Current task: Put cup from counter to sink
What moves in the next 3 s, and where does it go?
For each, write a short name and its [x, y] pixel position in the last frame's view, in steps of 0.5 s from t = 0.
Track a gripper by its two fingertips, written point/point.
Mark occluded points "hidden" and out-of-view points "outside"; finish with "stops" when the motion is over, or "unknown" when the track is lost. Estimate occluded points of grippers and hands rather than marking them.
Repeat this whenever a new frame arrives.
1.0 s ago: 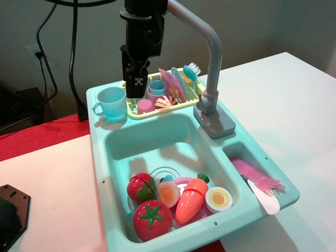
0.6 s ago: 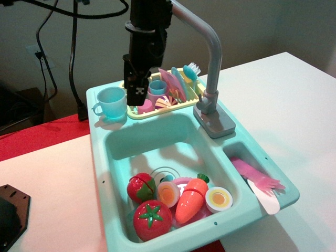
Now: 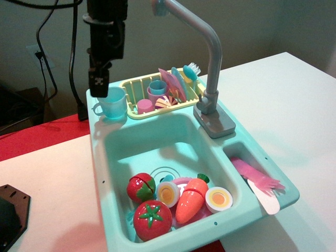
light blue cup with handle: [111, 102] [111, 102] [111, 102] [111, 101] [112, 101] [131, 104] [153, 124]
black robot gripper: [99, 97]/[98, 79] [99, 103]/[98, 85] [112, 109]/[109, 91] [117, 119]/[114, 102] [116, 117]/[114, 111] [134, 120]/[133, 114] [159, 142]/[158, 135]

